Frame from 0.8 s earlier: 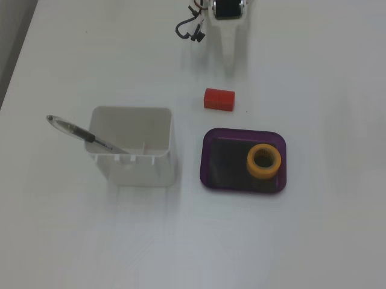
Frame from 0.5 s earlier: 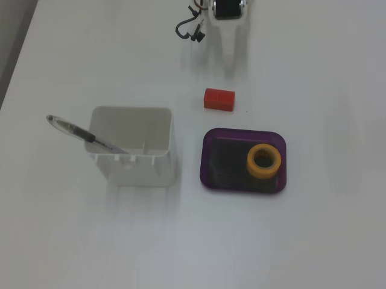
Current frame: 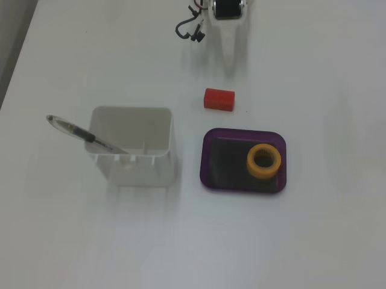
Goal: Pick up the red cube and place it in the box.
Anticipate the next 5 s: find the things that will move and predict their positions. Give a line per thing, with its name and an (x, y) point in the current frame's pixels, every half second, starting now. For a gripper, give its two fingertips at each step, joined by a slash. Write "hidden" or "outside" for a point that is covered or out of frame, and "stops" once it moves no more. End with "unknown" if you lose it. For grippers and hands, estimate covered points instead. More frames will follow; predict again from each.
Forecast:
red cube: (220, 100) (220, 100) (220, 100) (220, 100) (219, 100) (219, 100) (220, 103) (225, 119) (230, 135) (229, 147) (224, 151)
gripper: (228, 64)/(228, 64) (224, 58)/(224, 58) (211, 58)/(210, 64) (210, 82)/(208, 96) (228, 84)/(226, 104) (228, 89)/(226, 104) (227, 95)/(227, 101) (259, 81)/(260, 85) (250, 125)/(250, 129) (240, 147)/(240, 151) (233, 147)/(232, 156)

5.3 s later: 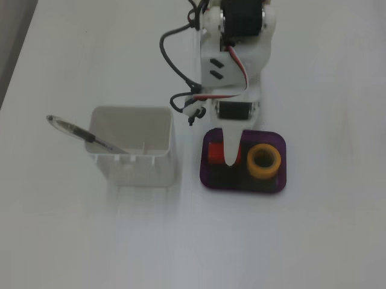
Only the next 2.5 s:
gripper: (235, 137)/(234, 156) (239, 54)/(238, 64) (215, 58)/(210, 70) (214, 59)/(210, 66) (213, 64)/(209, 70) (214, 63)/(214, 64)

